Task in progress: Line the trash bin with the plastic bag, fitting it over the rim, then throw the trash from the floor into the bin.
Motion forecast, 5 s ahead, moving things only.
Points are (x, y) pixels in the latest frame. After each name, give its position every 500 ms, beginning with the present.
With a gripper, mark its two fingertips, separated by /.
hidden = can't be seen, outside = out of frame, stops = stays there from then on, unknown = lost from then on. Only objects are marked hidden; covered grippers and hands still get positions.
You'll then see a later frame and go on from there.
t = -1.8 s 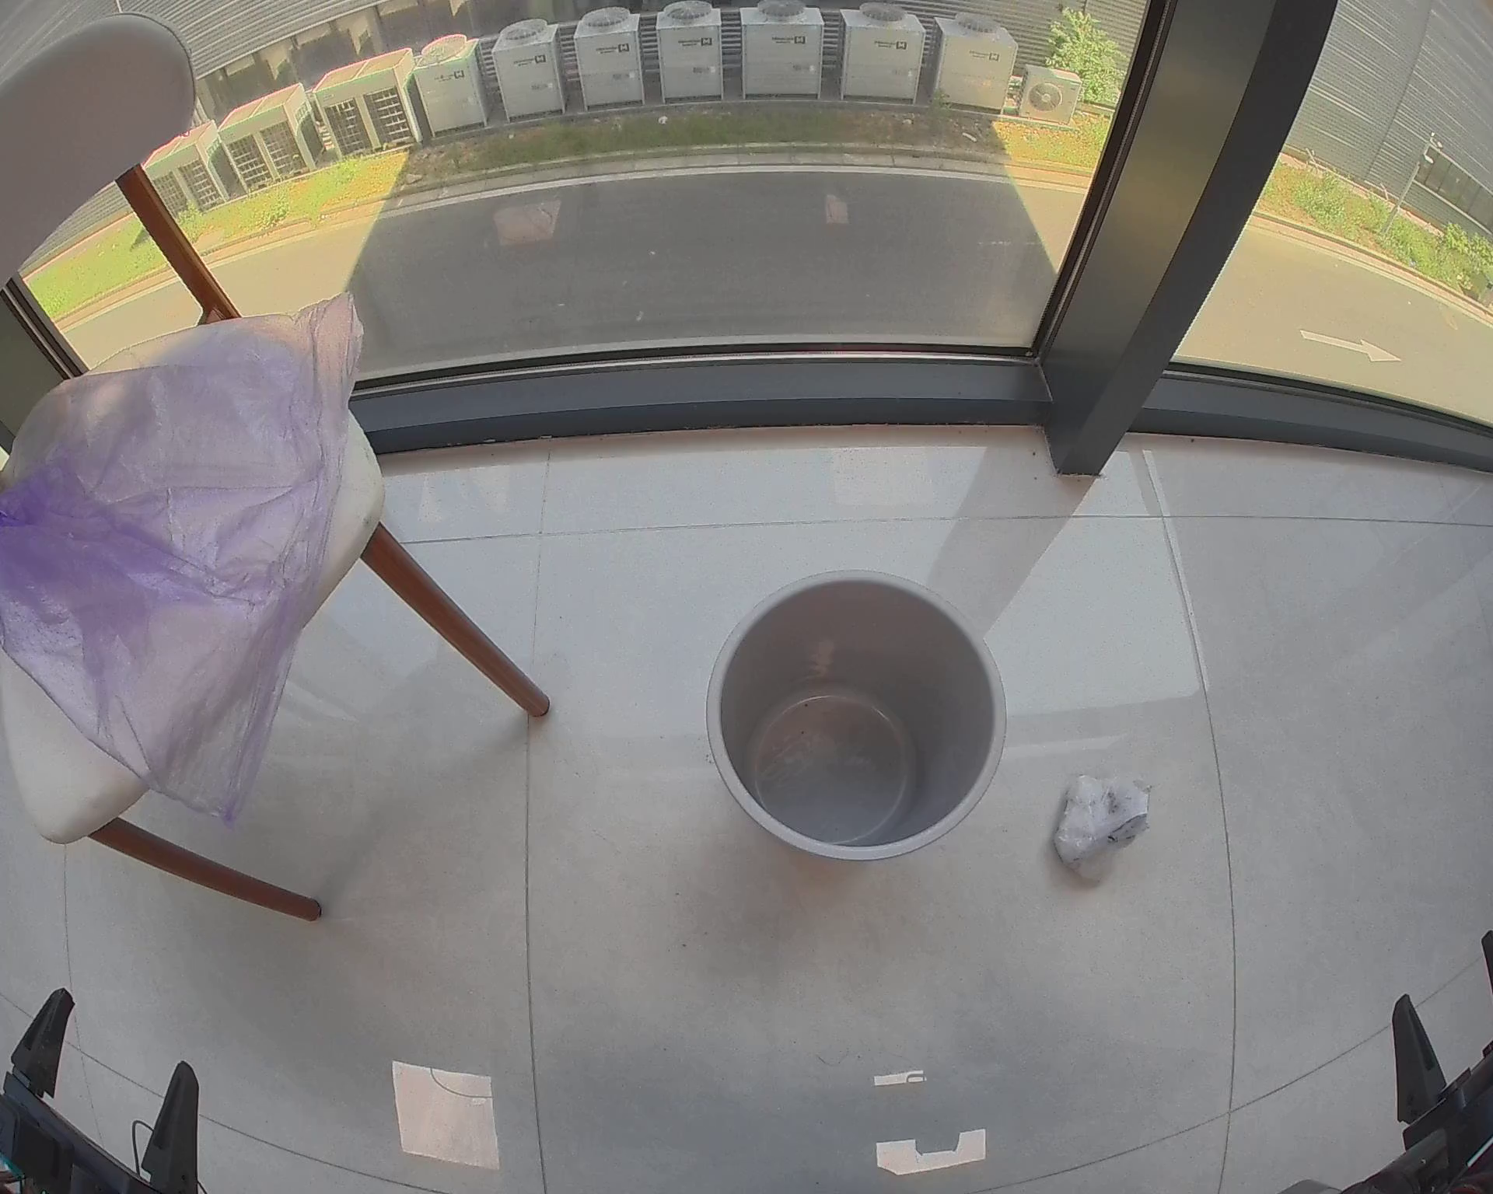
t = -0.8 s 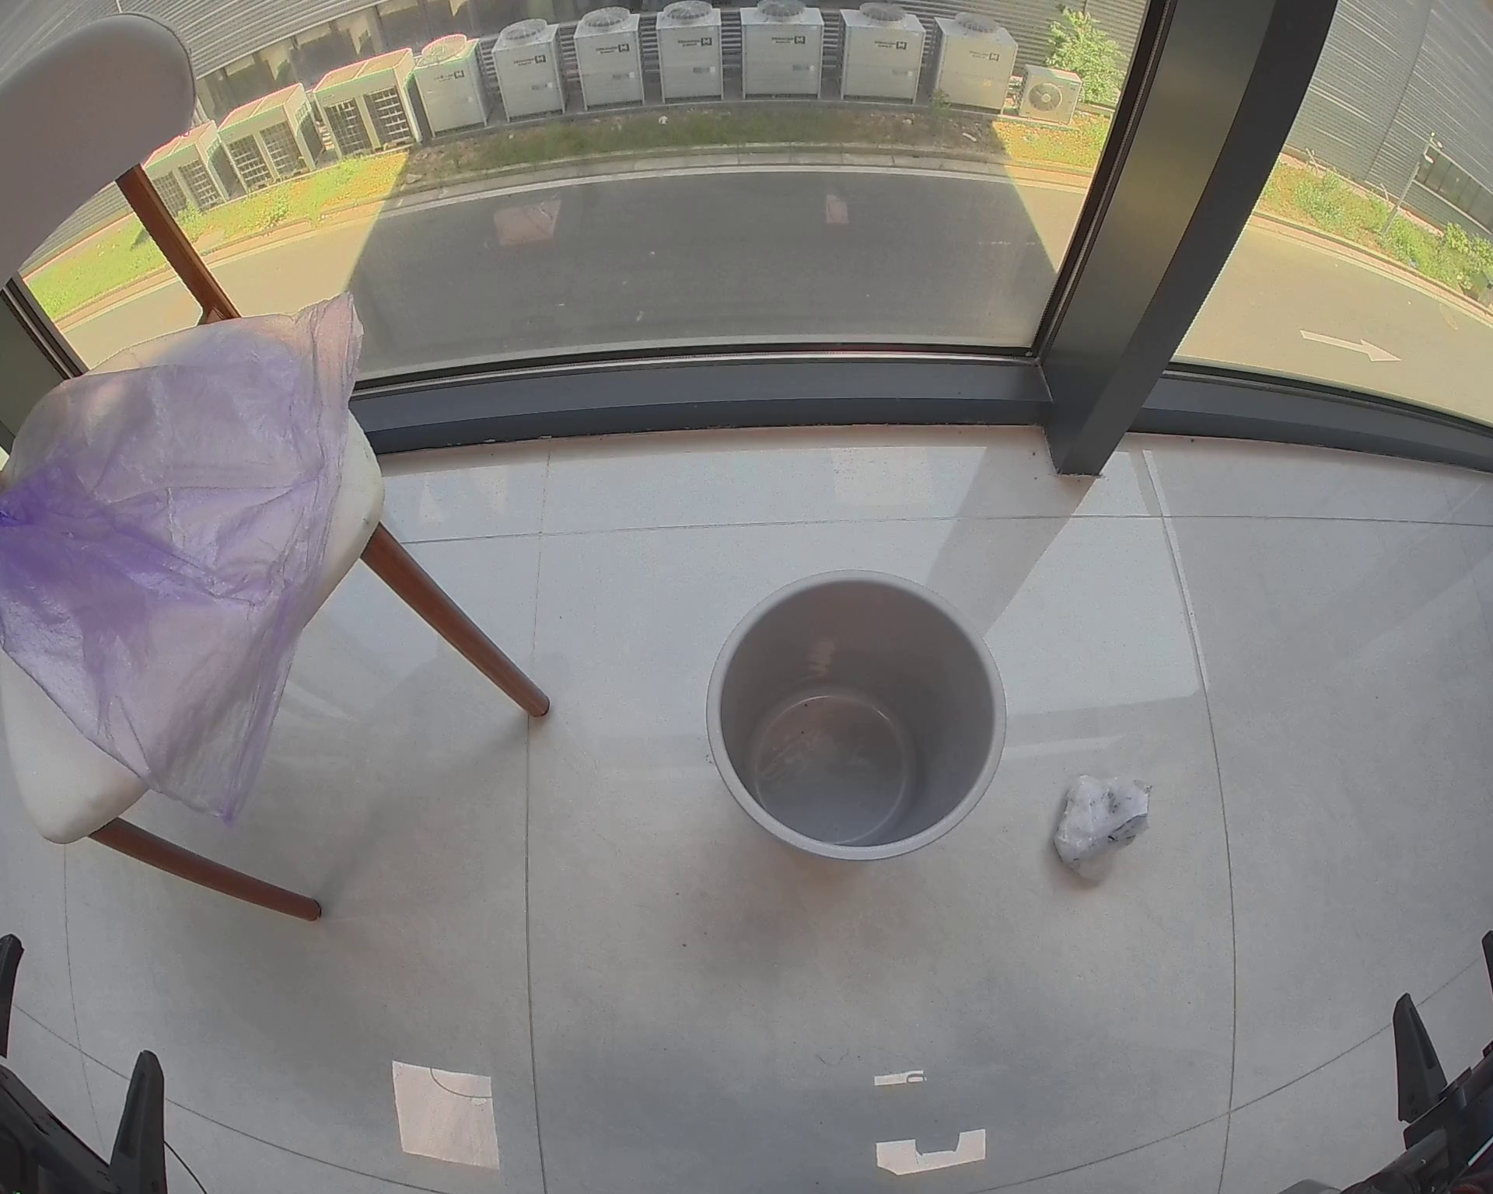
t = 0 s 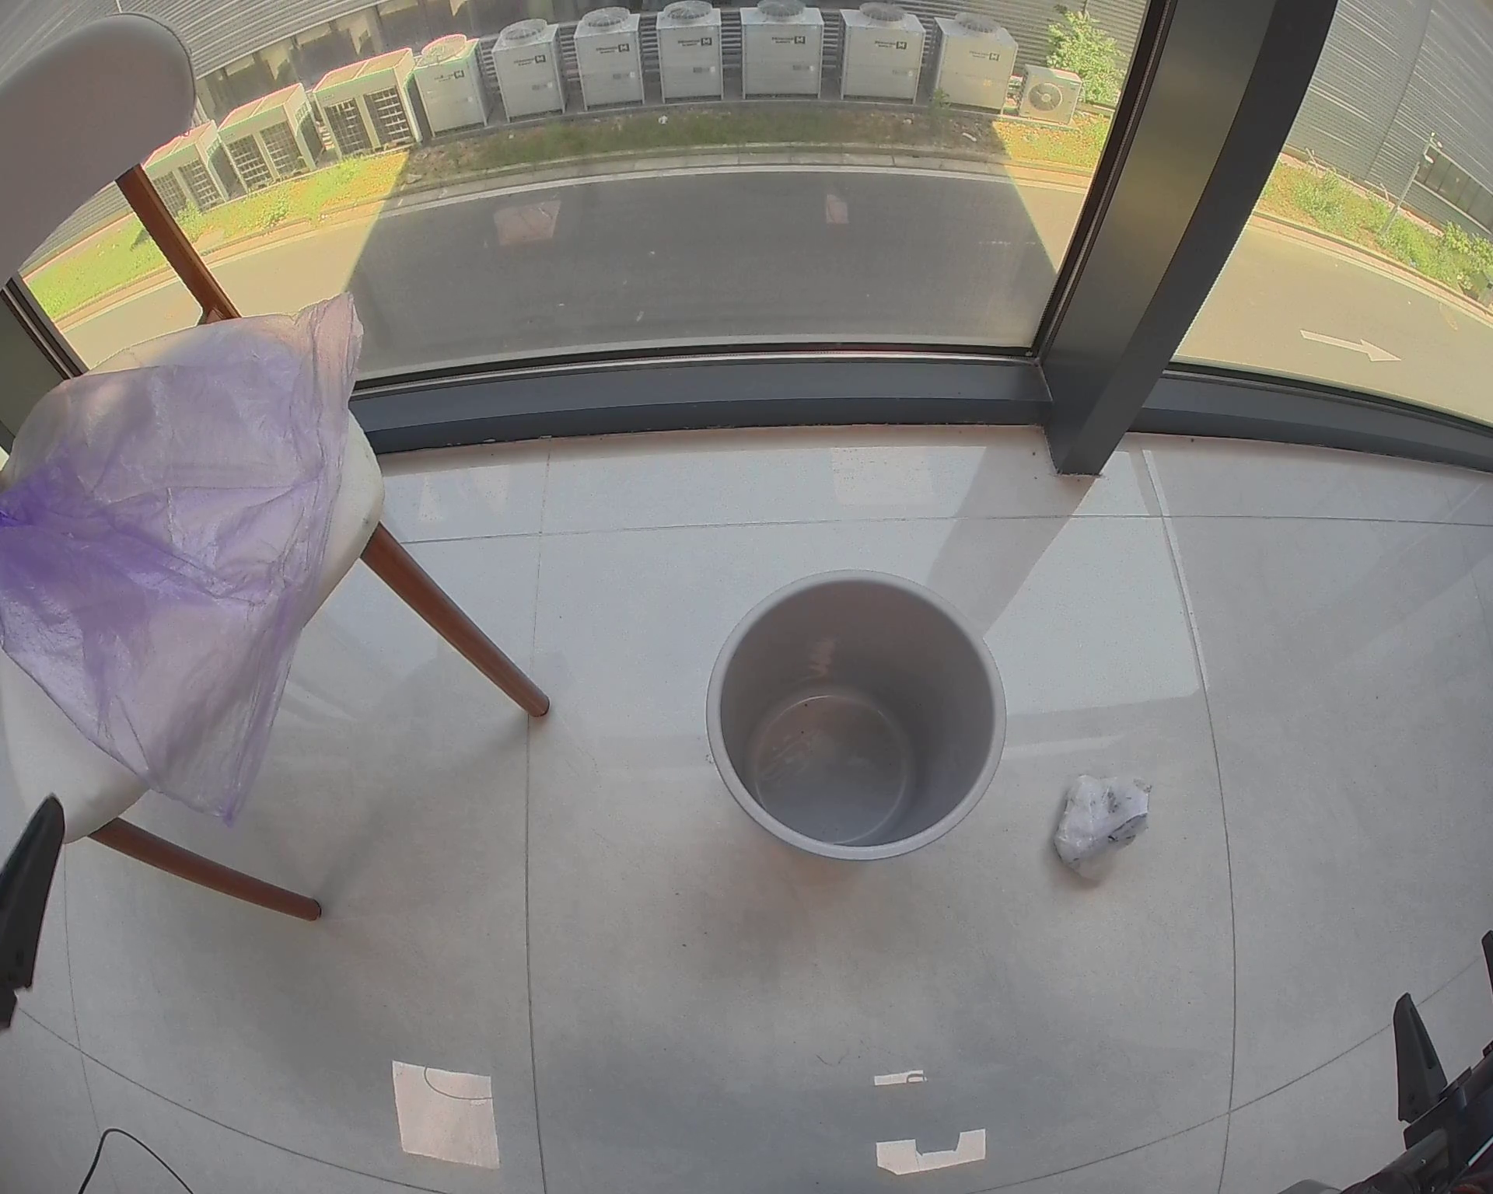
purple plastic bag: (177, 536) (177, 536) (177, 536) (177, 536) (177, 536) (177, 536) (180, 538) (199, 544) (270, 561) (399, 578) (620, 597)
robot's left gripper: outside/(49, 798) (54, 576)/(157, 675) (146, 590)/(254, 678) (210, 550)/(333, 628) (218, 514)/(346, 572) (246, 522)/(370, 578) (285, 551)/(309, 562) (293, 542)/(298, 544) (332, 541)/(338, 544) (529, 512)/(537, 514) (832, 548)/(843, 551)

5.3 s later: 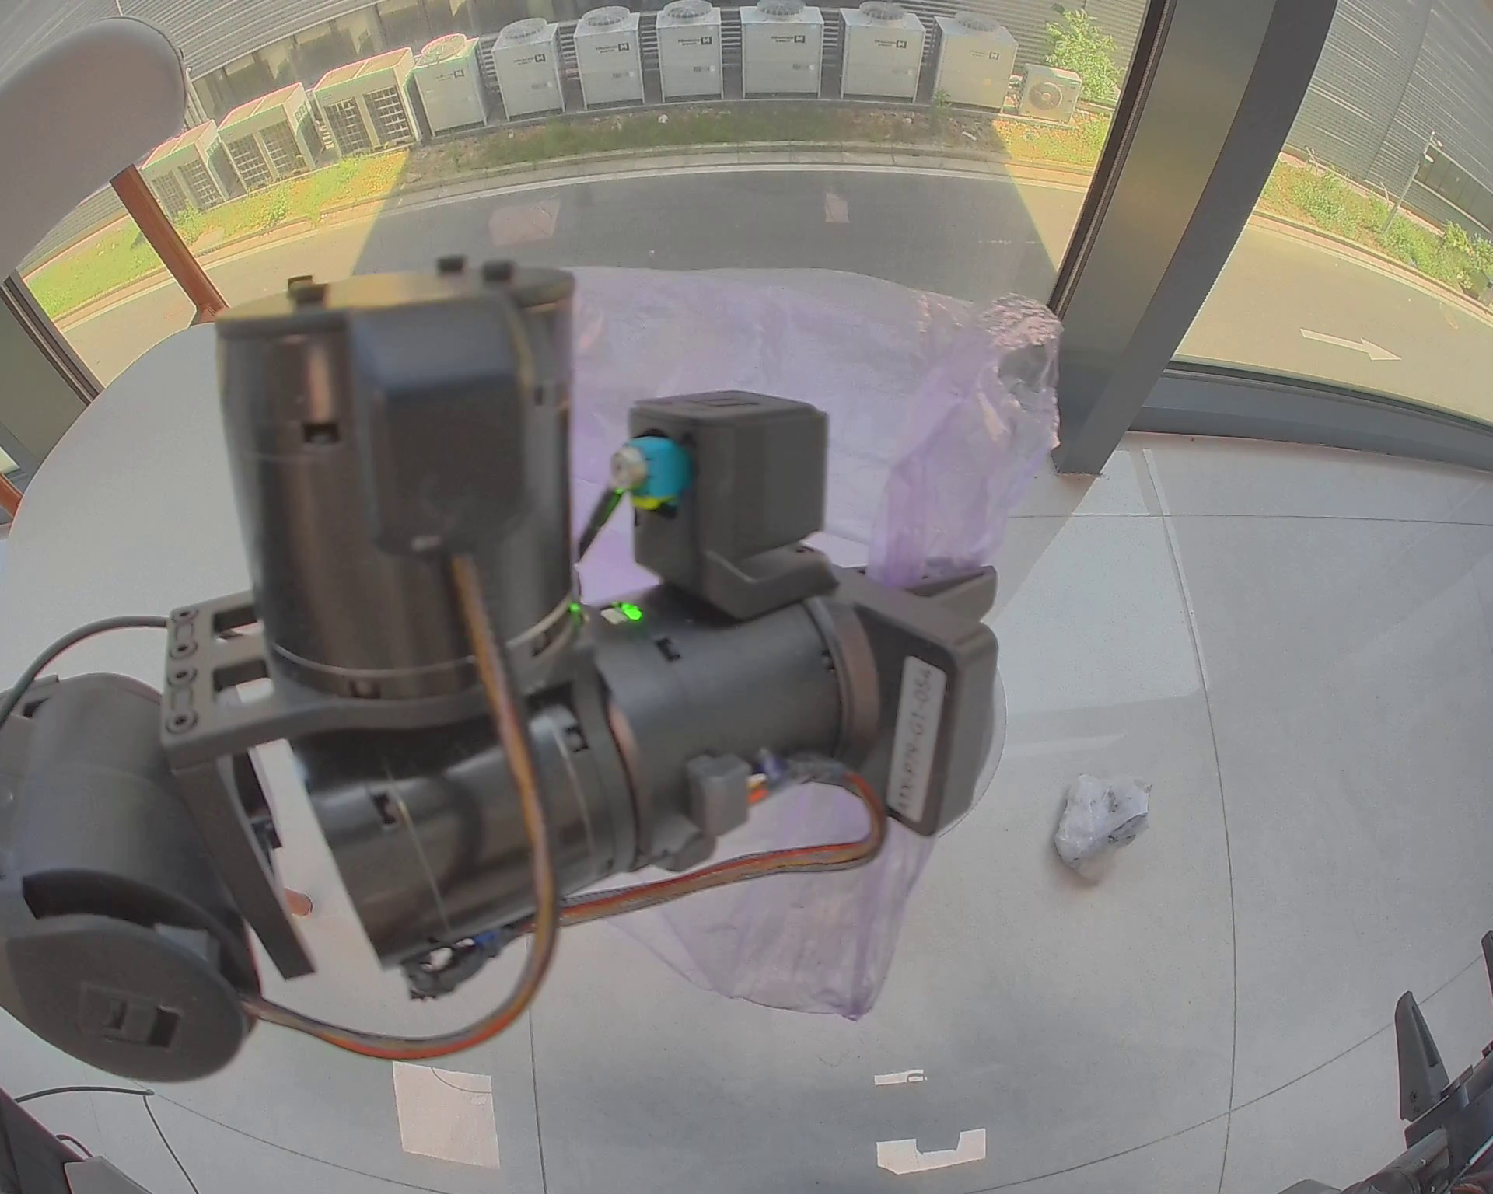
purple plastic bag: (756, 611) (868, 676) (887, 700) (931, 700) (977, 732) (1010, 756) (968, 748) (926, 741) (900, 731) (898, 716) (858, 805)
robot's left gripper: (962, 575)/(973, 579) (1016, 610)/(1026, 614) (1000, 543)/(1010, 547) (1070, 559)/(1080, 564) (1115, 578)/(1125, 583) (1118, 656)/(1127, 661) (934, 642)/(943, 646) (878, 650)/(885, 654) (867, 656)/(875, 660) (860, 567)/(868, 570) (865, 722)/(873, 726)

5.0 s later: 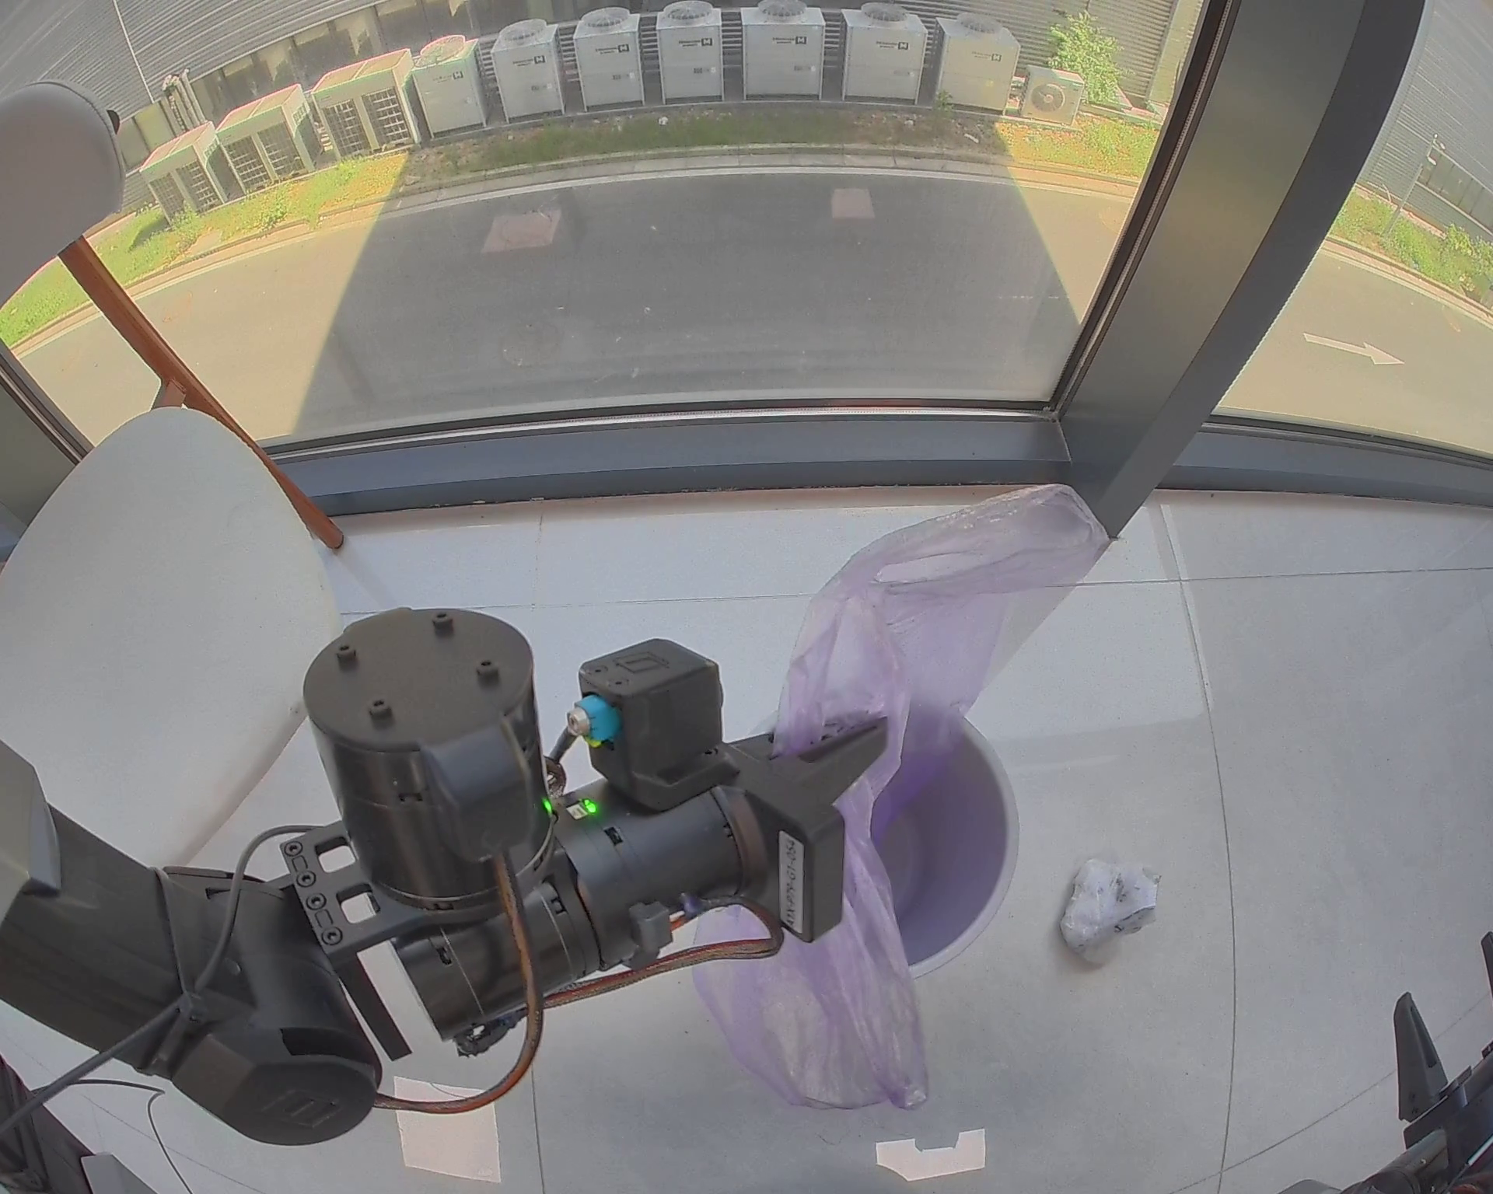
purple plastic bag: (858, 805) (909, 818) (919, 807) (875, 849) (877, 861) (884, 863) (891, 872) (891, 870) (891, 868) (910, 870) (926, 872)
robot's left gripper: (865, 722)/(873, 726) (954, 693)/(962, 693) (936, 691)/(945, 691) (901, 800)/(909, 805) (904, 812)/(912, 816) (918, 827)/(925, 831) (933, 831)/(941, 836) (935, 821)/(944, 825) (937, 838)/(944, 842) (937, 864)/(944, 868) (983, 882)/(989, 886)
robot's right gripper: (1405, 1001)/(1485, 945) (1407, 999)/(1487, 943) outside (1377, 818)/(1387, 857) (1216, 804)/(1270, 850) (1104, 713)/(1177, 772) (1021, 645)/(1104, 710) (968, 622)/(1055, 695) (1002, 670)/(1006, 673) (1046, 720)/(1050, 721) (1094, 752)/(1098, 753)

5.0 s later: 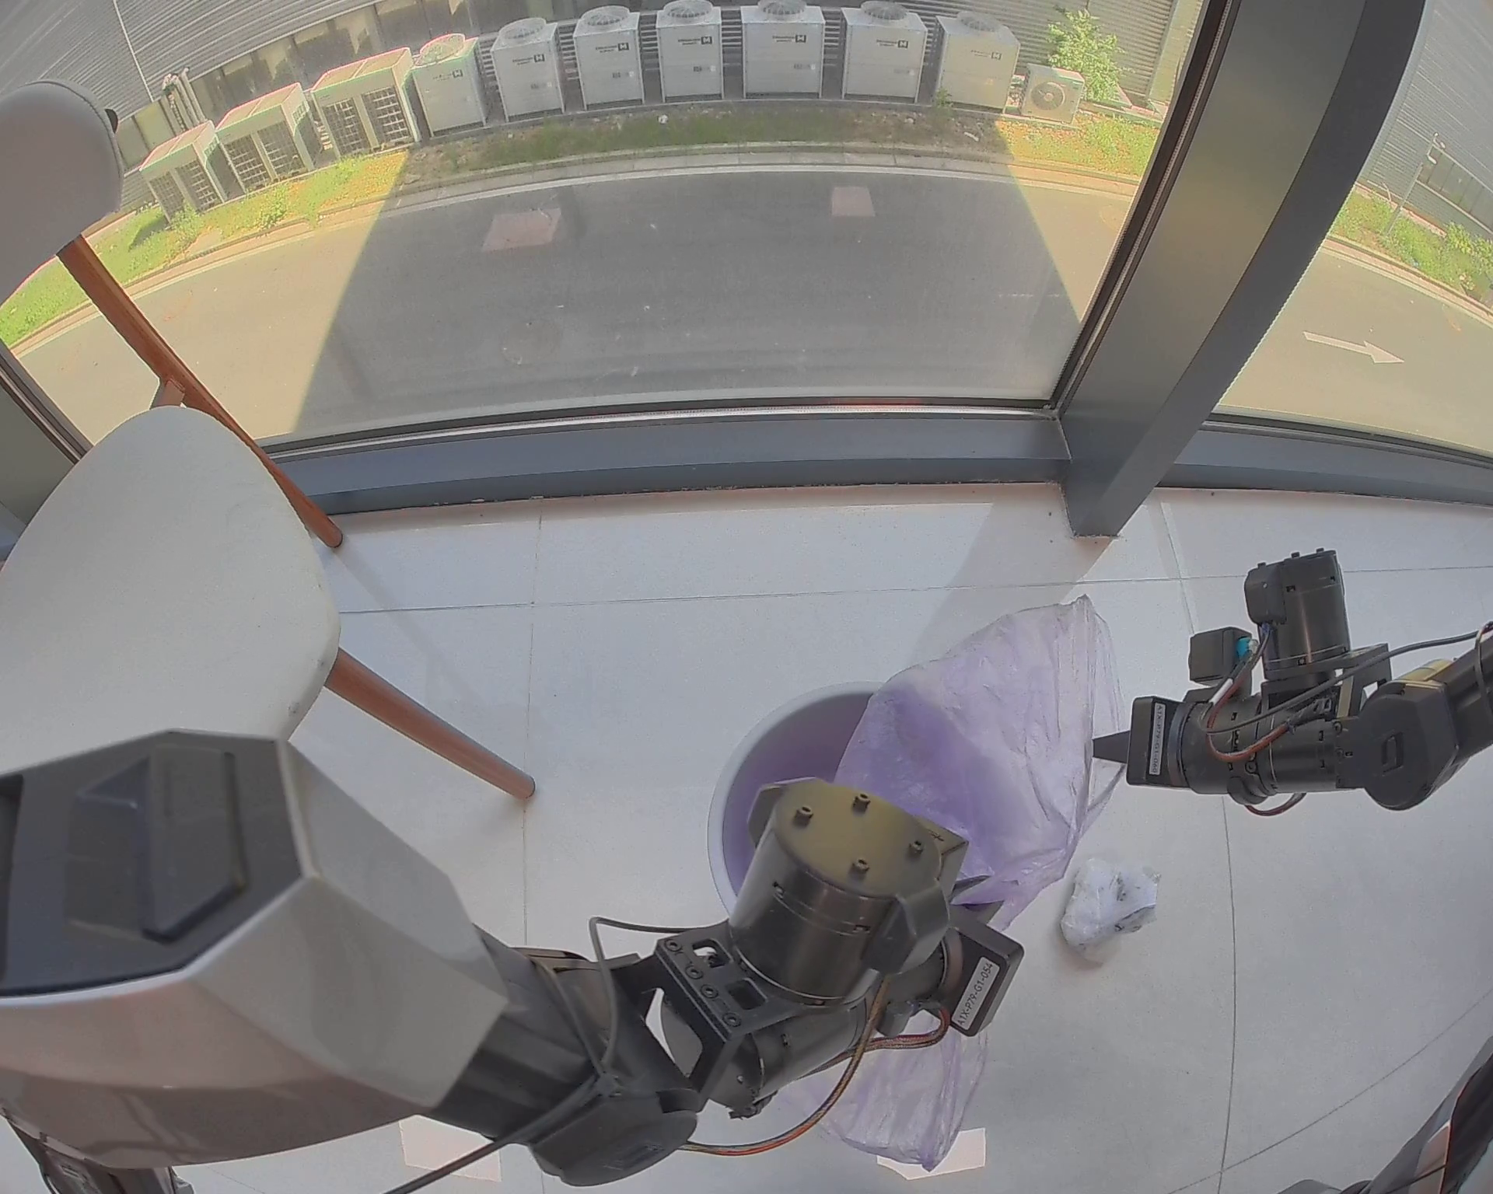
purple plastic bag: (926, 872) (926, 872) (927, 868) (928, 863) (928, 856) (930, 844) (935, 831) (941, 817) (937, 800) (918, 778) (898, 755)
robot's left gripper: (983, 882)/(989, 886) (974, 864)/(1029, 891) (918, 821)/(1053, 874) (945, 835)/(1004, 858) (961, 820)/(968, 823) (841, 751)/(848, 753) (838, 754)/(845, 754) (870, 661)/(877, 661) (788, 700)/(794, 700) (744, 707)/(750, 707) (731, 671)/(737, 671)
robot's right gripper: (1094, 752)/(1098, 753) (1087, 775)/(1090, 775) (1085, 777)/(1088, 778) (1088, 783)/(1092, 783) (1092, 790)/(1096, 790) (1114, 795)/(1118, 795) (1173, 804)/(1177, 803) (1195, 736)/(1198, 736) (1179, 790)/(1182, 790) (1129, 748)/(1133, 747) (1108, 691)/(1111, 691)

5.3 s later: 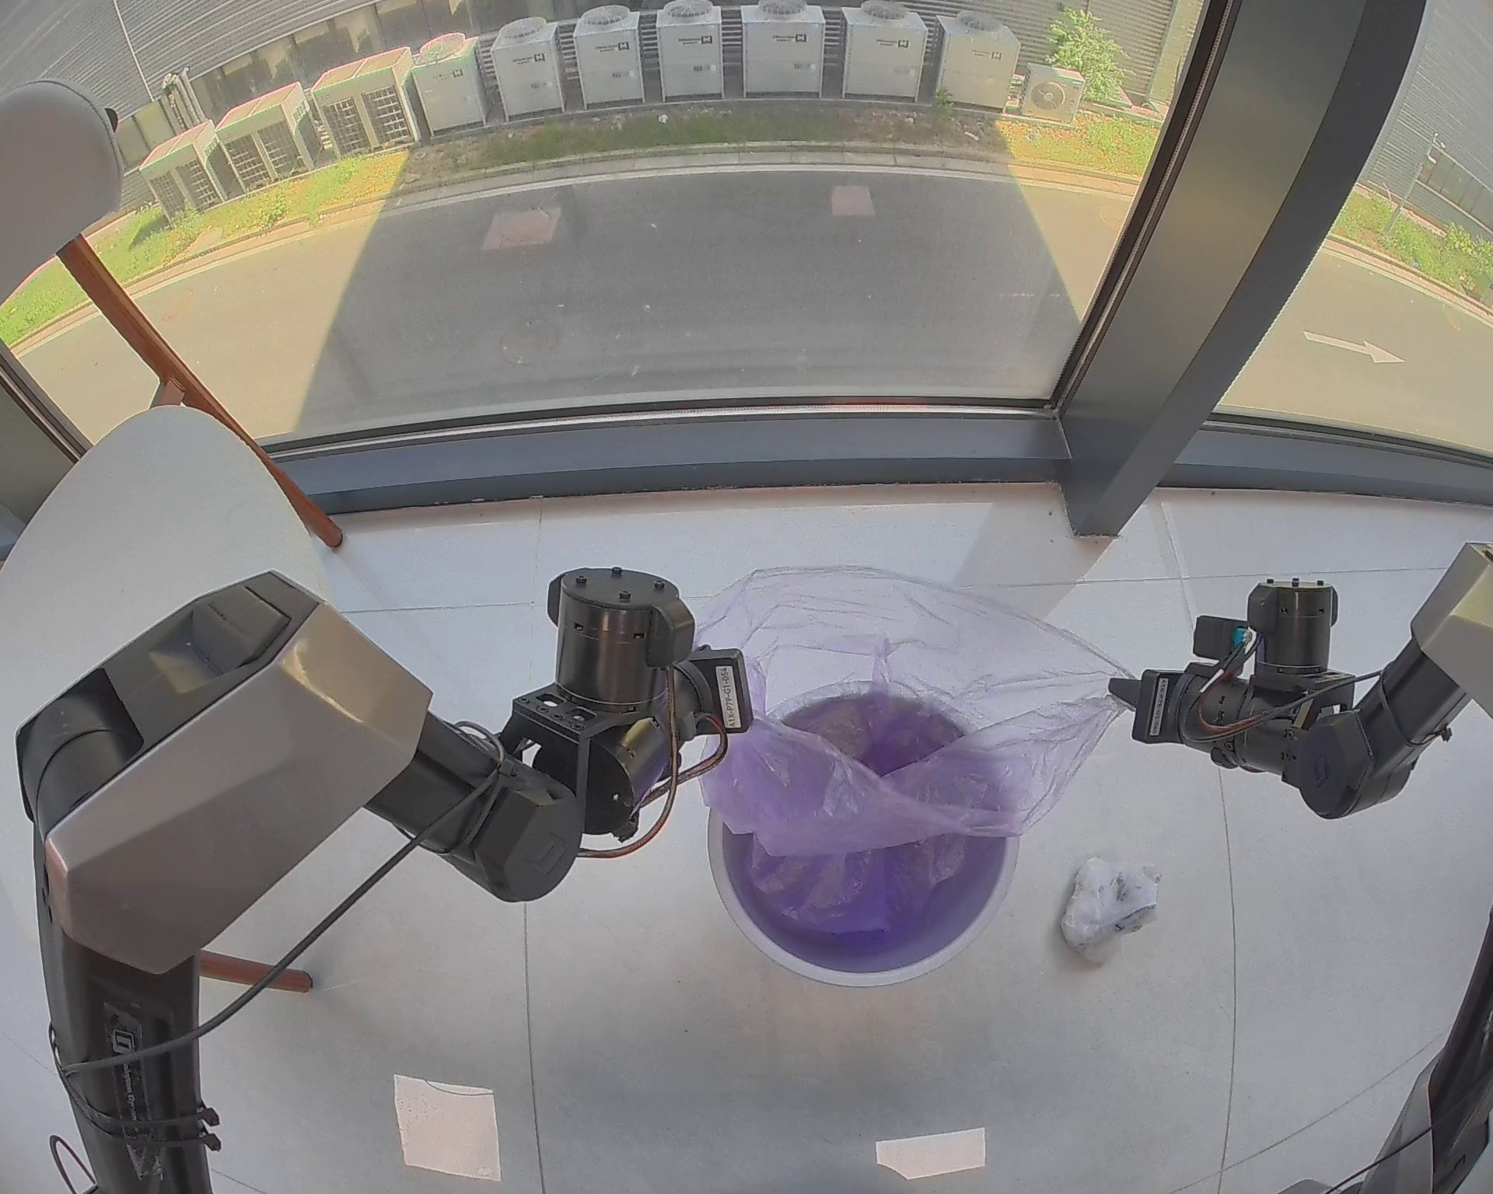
purple plastic bag: (887, 742) (882, 764) (877, 787) (871, 805) (871, 800) (873, 796) (867, 795) stops
robot's left gripper: (694, 655)/(699, 655) (688, 699)/(693, 699) (664, 756)/(670, 756) (639, 767)/(644, 766) (644, 755)/(650, 754) (593, 772)/(705, 752) (564, 775)/(678, 749) (557, 753)/(673, 724) (577, 775)/(704, 748) (628, 905)/(743, 839) (740, 850)/(846, 756)
robot's right gripper: (1113, 688)/(1116, 688) (1092, 716)/(1095, 716) (1086, 769)/(1089, 769) (1076, 777)/(1090, 775) (1074, 718)/(1135, 757) (1090, 712)/(1146, 780) (1000, 665)/(1065, 752) (922, 683)/(995, 762) (939, 771)/(943, 774) (948, 805)/(952, 808) (947, 839)/(951, 841)

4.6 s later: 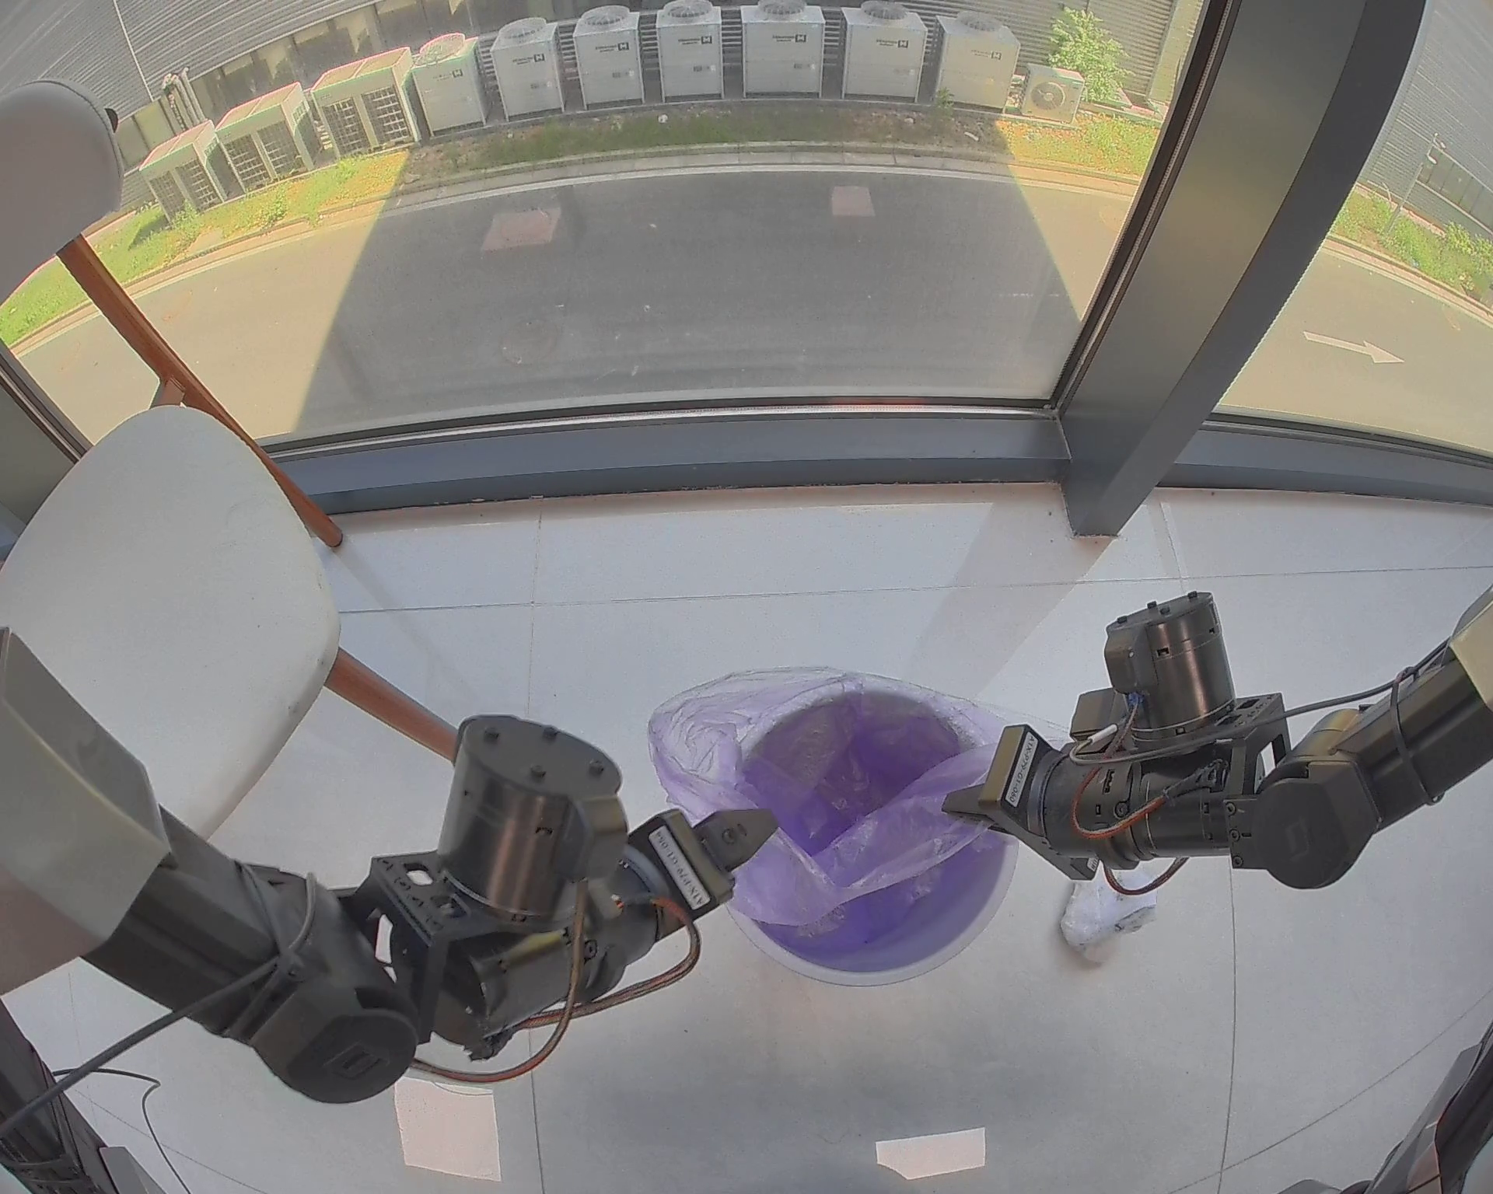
purple plastic bag: (854, 800) (863, 805) (876, 816) (878, 838) (872, 860) (868, 856) (862, 856) (864, 859) (861, 861) (859, 830) (855, 755)
robot's left gripper: (649, 893)/(762, 819) (754, 859)/(850, 775) (760, 870)/(765, 866) (677, 981)/(682, 978) (658, 992)/(663, 990) (641, 954)/(646, 952) (622, 961)/(628, 959) (569, 982)/(681, 938) (506, 1013)/(623, 968) (474, 925)/(581, 843) (385, 776)/(473, 669)
robot's right gripper: (948, 808)/(952, 811) (947, 842)/(951, 844) (964, 854)/(968, 856) (982, 1002)/(986, 1003) (947, 1016)/(952, 1017) (941, 1018)/(946, 1018) (890, 993)/(993, 996) (985, 913)/(1077, 937) (1082, 852)/(1159, 894) (1140, 824)/(1216, 846) (1116, 791)/(1191, 801)

